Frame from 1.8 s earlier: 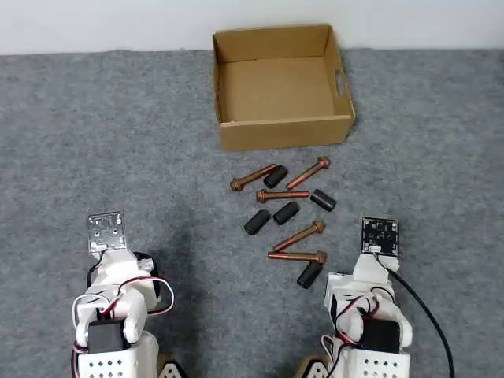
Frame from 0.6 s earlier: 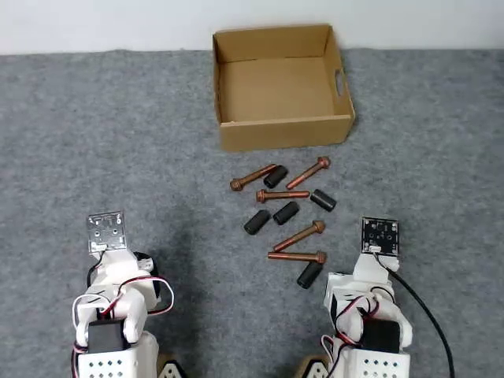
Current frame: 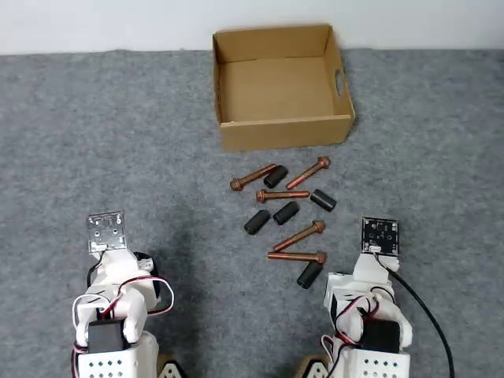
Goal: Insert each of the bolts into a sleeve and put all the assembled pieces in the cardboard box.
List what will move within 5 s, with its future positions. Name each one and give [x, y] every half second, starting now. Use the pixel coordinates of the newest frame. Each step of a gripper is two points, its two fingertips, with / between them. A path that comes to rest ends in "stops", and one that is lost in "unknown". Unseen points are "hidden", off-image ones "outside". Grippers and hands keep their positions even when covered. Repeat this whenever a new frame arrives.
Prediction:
left gripper: [134, 254]/[141, 254] [134, 254]/[141, 254] [134, 254]/[141, 254] [134, 254]/[141, 254] [134, 254]/[141, 254] [134, 254]/[141, 254] [134, 254]/[141, 254] [134, 254]/[141, 254] [134, 254]/[141, 254] [141, 253]/[148, 254] [150, 245]/[157, 245]
right gripper: [358, 282]/[365, 283] [358, 282]/[365, 283] [365, 263]/[373, 263] [371, 243]/[380, 243] [351, 224]/[363, 219] [321, 209]/[336, 196] [318, 209]/[332, 195] [319, 208]/[330, 195] [334, 206]/[345, 197] [372, 213]/[385, 211] [383, 230]/[398, 232]

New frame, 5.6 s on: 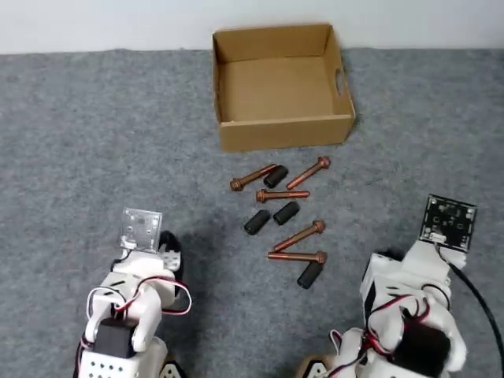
black sleeve: [394, 257] [393, 264] [396, 265] [398, 264] [398, 264] [398, 264] [395, 262] [378, 260] [336, 256] [284, 255] [251, 254]
copper bolt: [300, 235] [300, 235] [300, 235] [300, 235] [300, 235] hidden hidden hidden hidden hidden [224, 225]
left gripper: [162, 232]/[169, 233] [183, 208]/[190, 209] [230, 201]/[238, 205] [281, 213]/[293, 227] [297, 223]/[307, 238] [302, 228]/[308, 238] [297, 223]/[303, 231] [274, 216]/[282, 223] [238, 212]/[249, 218] [220, 212]/[235, 216] [211, 212]/[229, 215]
right gripper: [385, 254]/[402, 259] [385, 261]/[401, 266] [387, 261]/[404, 268] [388, 259]/[406, 268] [388, 259]/[406, 268] [388, 259]/[406, 268] [385, 258]/[404, 266] [368, 257]/[387, 262] [326, 256]/[345, 255] [274, 258]/[293, 249] [242, 258]/[260, 244]

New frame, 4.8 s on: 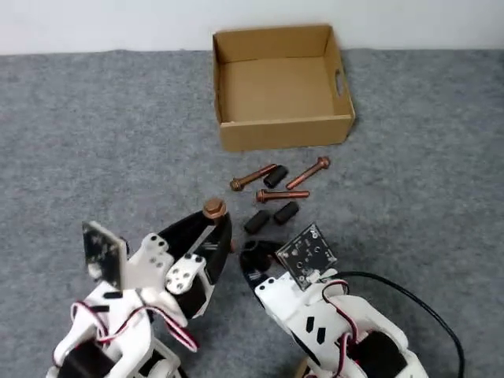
black sleeve: [253, 254] [249, 253] [245, 251] [242, 254] [249, 249] [281, 202] [280, 124] [294, 79] hidden hidden hidden
copper bolt: [221, 225] [227, 225] [232, 225] [237, 241] [249, 246] [281, 198] [280, 120] [296, 82] [300, 91] hidden hidden
left gripper: [209, 211]/[227, 215] [214, 213]/[233, 216] [220, 214]/[239, 217] [219, 225]/[240, 241] [207, 230]/[226, 252] [159, 224]/[166, 223] [156, 239]/[162, 240] [154, 238]/[160, 238] stops
right gripper: [243, 258]/[262, 246] [240, 258]/[256, 242] [236, 258]/[250, 239] [234, 260]/[250, 239] [240, 253]/[259, 234] [269, 200]/[292, 193] [268, 124]/[291, 121] [286, 85]/[305, 83] [291, 101]/[309, 100] [284, 111]/[306, 109] [271, 123]/[293, 122]

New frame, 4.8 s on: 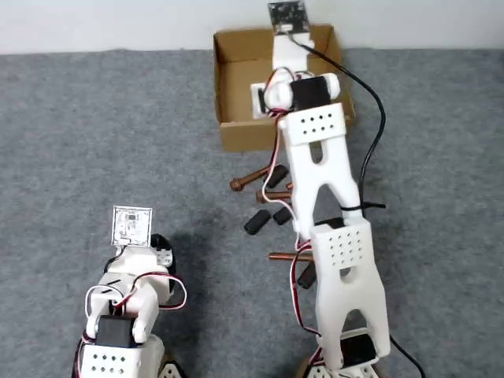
black sleeve: [286, 213] [286, 213] [286, 213] [286, 213] [289, 199] [293, 186] [295, 175] hidden [389, 251] [404, 255] [406, 258]
left gripper: [151, 235]/[157, 235] [151, 235]/[157, 235] [146, 235]/[153, 235] [146, 235]/[153, 235] [146, 235]/[153, 235] [146, 235]/[153, 235] [147, 235]/[153, 235] [151, 234]/[157, 233] [167, 228]/[173, 227] [198, 212]/[206, 213] [245, 235]/[253, 245]
right gripper: [276, 110]/[298, 107] [263, 143]/[287, 143] [272, 192]/[295, 199] [276, 205]/[296, 217] [280, 193]/[298, 204] [283, 181]/[301, 190] [296, 180]/[312, 188] [345, 219]/[360, 228] [372, 242]/[389, 253] [392, 250]/[410, 264] [394, 253]/[412, 265]

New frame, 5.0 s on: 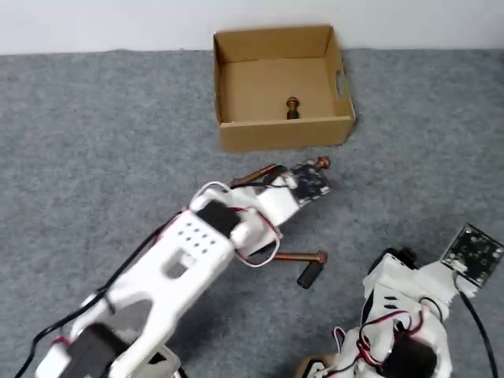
black sleeve: [406, 258] [405, 258] [405, 258] [405, 258] [405, 258] [405, 258] [380, 248] [324, 250] [277, 254] [245, 261] [241, 261]
copper bolt: [298, 257] [298, 257] [298, 257] hidden hidden hidden hidden [209, 226] [195, 228] [205, 226] [219, 228]
left gripper: [245, 235]/[253, 245] [280, 239]/[287, 257] [300, 247]/[306, 263] [305, 252]/[308, 262] [308, 230]/[312, 239] [308, 207]/[313, 216] [266, 235]/[273, 243] [203, 215]/[217, 221] [182, 216]/[199, 220] [188, 214]/[207, 215] [202, 217]/[220, 217]
right gripper: [394, 253]/[412, 265] [393, 254]/[411, 266] [393, 254]/[411, 266] [393, 254]/[411, 266] [393, 254]/[411, 266] [393, 254]/[411, 266] [368, 245]/[388, 254] [313, 251]/[335, 253] [267, 256]/[287, 250] [234, 266]/[254, 254] [231, 266]/[250, 253]

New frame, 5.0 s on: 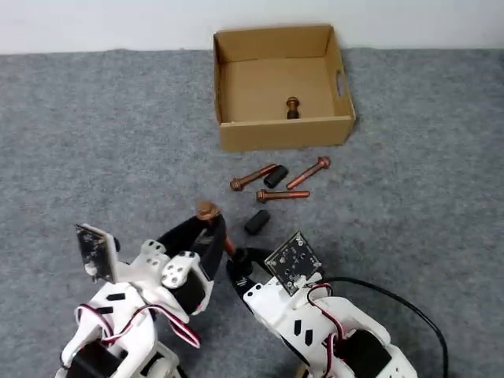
black sleeve: [241, 261] [242, 268] [242, 267] [248, 264] [253, 260] [259, 257] [308, 252] [337, 245] hidden hidden hidden
copper bolt: [219, 228] [232, 232] [229, 233] [239, 240] [250, 247] [260, 254] [308, 249] [337, 243] hidden hidden hidden
left gripper: [202, 217]/[220, 217] [218, 219]/[236, 220] [213, 220]/[233, 221] [210, 227]/[225, 229] [207, 233]/[218, 236] [204, 239]/[210, 243] [157, 242]/[164, 243] [133, 243]/[140, 243] stops
right gripper: [231, 266]/[250, 253] [233, 272]/[250, 256] [233, 272]/[250, 255] [239, 266]/[256, 251] [244, 261]/[262, 246] [250, 256]/[269, 242] [296, 249]/[319, 246] [322, 242]/[348, 244] [320, 212]/[344, 214] [308, 168]/[329, 168] [296, 124]/[314, 122]

